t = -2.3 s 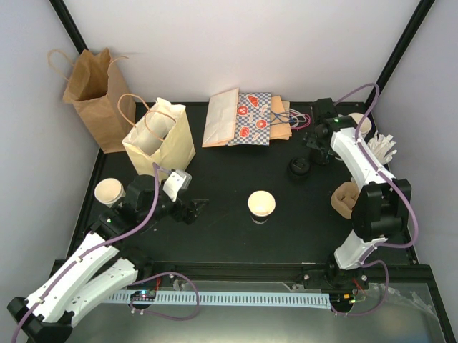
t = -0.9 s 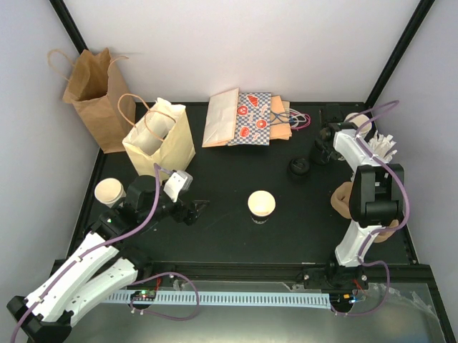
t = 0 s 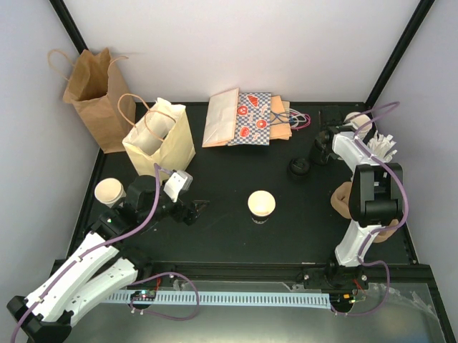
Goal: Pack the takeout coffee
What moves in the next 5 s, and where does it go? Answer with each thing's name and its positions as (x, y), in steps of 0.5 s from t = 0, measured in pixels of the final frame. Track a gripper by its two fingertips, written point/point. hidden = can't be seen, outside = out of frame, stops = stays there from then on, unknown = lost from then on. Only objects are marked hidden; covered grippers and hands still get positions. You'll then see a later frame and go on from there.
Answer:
robot's right gripper: (332, 144)/(336, 148) (331, 146)/(333, 149) (329, 143)/(335, 150) (328, 144)/(334, 150) (325, 145)/(331, 151) (326, 139)/(335, 147) (341, 122)/(359, 141) (329, 129)/(351, 147) (317, 148)/(333, 164) (314, 145)/(327, 158) (318, 147)/(330, 160)

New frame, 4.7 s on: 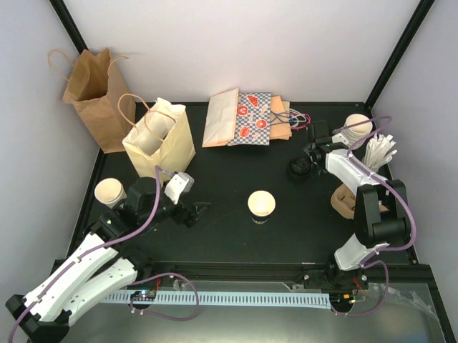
black plastic lid: (299, 166) (299, 166) (299, 166) (299, 166) (299, 166) (299, 166) (299, 167) (298, 167) (297, 168) (296, 169) (279, 181)
robot's right gripper: (316, 147)/(328, 160) (320, 148)/(330, 161) (321, 147)/(330, 158) (326, 146)/(334, 156) (327, 146)/(334, 154) (329, 143)/(334, 151) (329, 145)/(333, 150) (324, 148)/(325, 150) (321, 149)/(323, 150) (321, 142)/(322, 143) (303, 166)/(303, 166)

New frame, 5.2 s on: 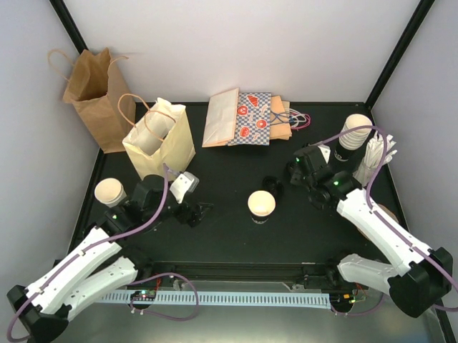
black plastic lid: (272, 186) (271, 188) (271, 188) (271, 188) (271, 188) (271, 188) (271, 188) (272, 187) (272, 186) (272, 185) (271, 174)
robot's right gripper: (299, 170)/(305, 172) (278, 180)/(293, 182) (277, 188)/(291, 191) (276, 188)/(289, 190) (279, 188)/(285, 189) (284, 178)/(289, 179) (281, 185)/(289, 187) (278, 185)/(286, 187) (277, 187)/(286, 188) (280, 188)/(283, 188) (283, 180)/(285, 181)

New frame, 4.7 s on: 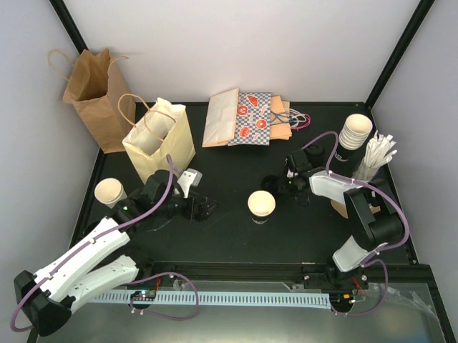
black plastic lid: (272, 185) (271, 169) (265, 161) (255, 166) (255, 167) (255, 169) (255, 170) (255, 171) (257, 176) (261, 183) hidden
robot's left gripper: (198, 196)/(219, 205) (201, 195)/(221, 203) (228, 179)/(239, 183) (238, 165)/(238, 165) (249, 172)/(248, 171) (248, 171)/(248, 170) (250, 172)/(249, 171) (251, 173)/(251, 173) (248, 175)/(249, 175) (267, 195)/(268, 195) (264, 206)/(265, 206)
robot's right gripper: (281, 188)/(283, 188) (283, 170)/(286, 171) (266, 160)/(268, 160) (259, 163)/(260, 162) (257, 165)/(257, 164) (256, 166)/(257, 165) (255, 169)/(256, 168) (254, 171)/(256, 168) (259, 165)/(270, 160) (278, 169)/(297, 168) (288, 182)/(309, 184)

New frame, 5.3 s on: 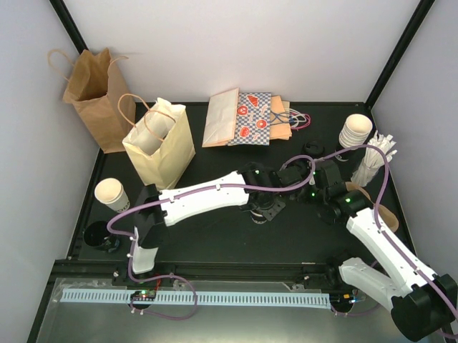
robot's left gripper: (266, 206)/(267, 206) (267, 209)/(268, 209) (268, 209)/(269, 210) (269, 205)/(273, 210) (253, 188)/(264, 196) (213, 192)/(226, 195) (223, 194)/(234, 196) stops
robot's right gripper: (288, 186)/(309, 189) (297, 191)/(317, 198) (298, 191)/(318, 200) (297, 191)/(316, 199) (283, 194)/(304, 199) (256, 198)/(282, 191) (252, 208)/(277, 195) (253, 208)/(277, 195) (252, 209)/(274, 196) (252, 209)/(273, 196) (251, 208)/(270, 195)

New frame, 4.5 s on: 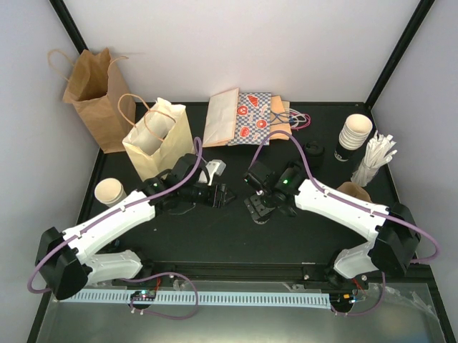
black plastic lid: (261, 202) (261, 202) (260, 203) (258, 206) (256, 210) (255, 214) (255, 214) hidden hidden hidden hidden
black paper coffee cup: (261, 207) (261, 207) (260, 208) (257, 212) (255, 215) (254, 218) stops
robot's left gripper: (225, 194)/(236, 197) (225, 195)/(236, 197) (225, 195)/(236, 197) (225, 195)/(236, 197) (224, 200)/(235, 202) (224, 204)/(235, 206) stops
robot's right gripper: (252, 209)/(273, 196) (250, 208)/(270, 195) (252, 207)/(271, 195) (250, 205)/(269, 193) (249, 213)/(267, 200) (246, 217)/(266, 202) (246, 216)/(267, 201) (244, 221)/(265, 203) stops

